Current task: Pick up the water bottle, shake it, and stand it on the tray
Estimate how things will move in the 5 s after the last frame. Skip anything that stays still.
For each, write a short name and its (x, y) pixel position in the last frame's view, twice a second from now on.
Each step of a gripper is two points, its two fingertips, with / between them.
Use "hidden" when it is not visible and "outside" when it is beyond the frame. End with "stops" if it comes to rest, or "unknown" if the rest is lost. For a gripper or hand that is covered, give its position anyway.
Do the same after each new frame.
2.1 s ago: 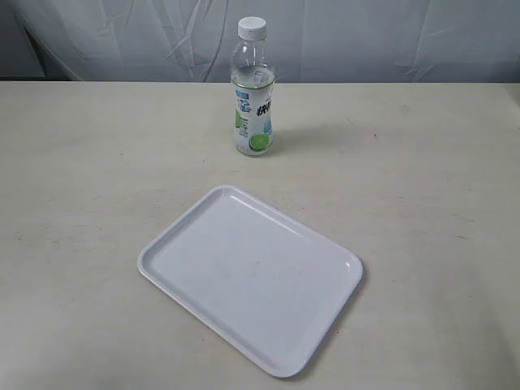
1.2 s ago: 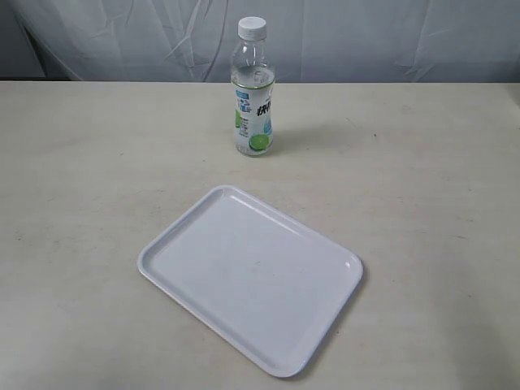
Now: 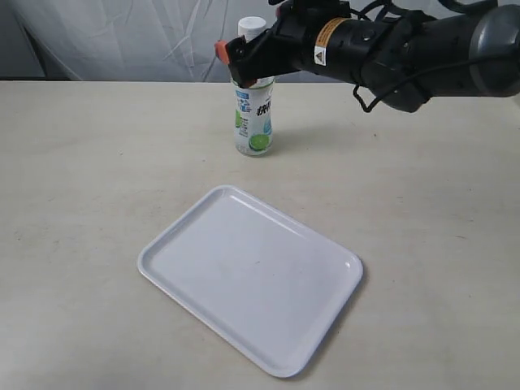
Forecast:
clear water bottle with lime label: (253, 89) (253, 89) (253, 89) (253, 89) (253, 89) (258, 89) (292, 4) (250, 157) (258, 157) (259, 121) (254, 117)
robot's right gripper: (220, 49)/(280, 12) (215, 20)/(282, 3) (220, 58)/(280, 35) (213, 66)/(270, 45) (209, 63)/(265, 42) (232, 70)/(270, 59) outside (152, 6)/outside (172, 65)/(239, 28) (204, 171)/(256, 130) (188, 45)/(260, 6)

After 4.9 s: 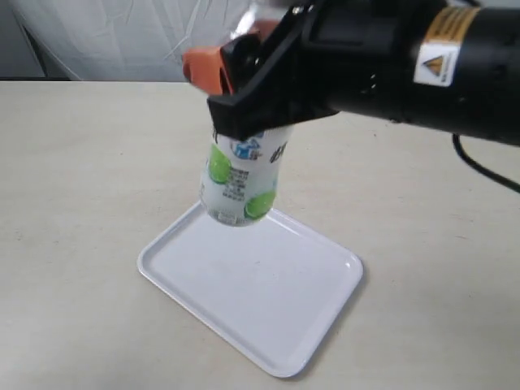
clear water bottle with lime label: (253, 112) (261, 137) (266, 139) (255, 180) (256, 169) (293, 141) (308, 125) (308, 119) (275, 159) (266, 166) (263, 192)
robot's right gripper: (187, 64)/(256, 25) (205, 181)/(257, 141) (208, 31)/outside (161, 167)/(220, 127) (233, 103)/(289, 86) (199, 134)/(254, 102) (119, 140)/(186, 102) (249, 96)/(305, 69) (207, 143)/(260, 105) (185, 77)/(246, 47) (219, 185)/(266, 146)

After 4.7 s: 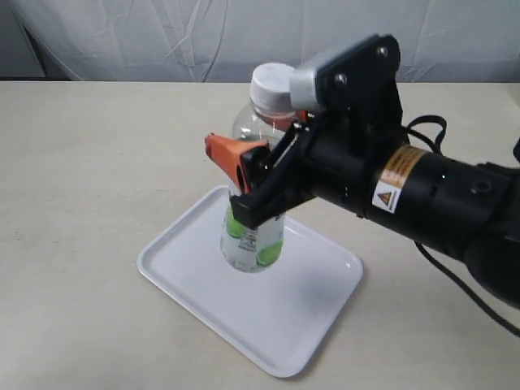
clear water bottle with lime label: (262, 170) (265, 211) (266, 234) stops
robot's right gripper: (209, 142)/(262, 106) (221, 210)/(264, 171) (217, 209)/(269, 166) (210, 184)/(276, 134) (312, 74)/(317, 72) (430, 64)/(430, 64) (516, 32)/(516, 32) outside outside outside outside

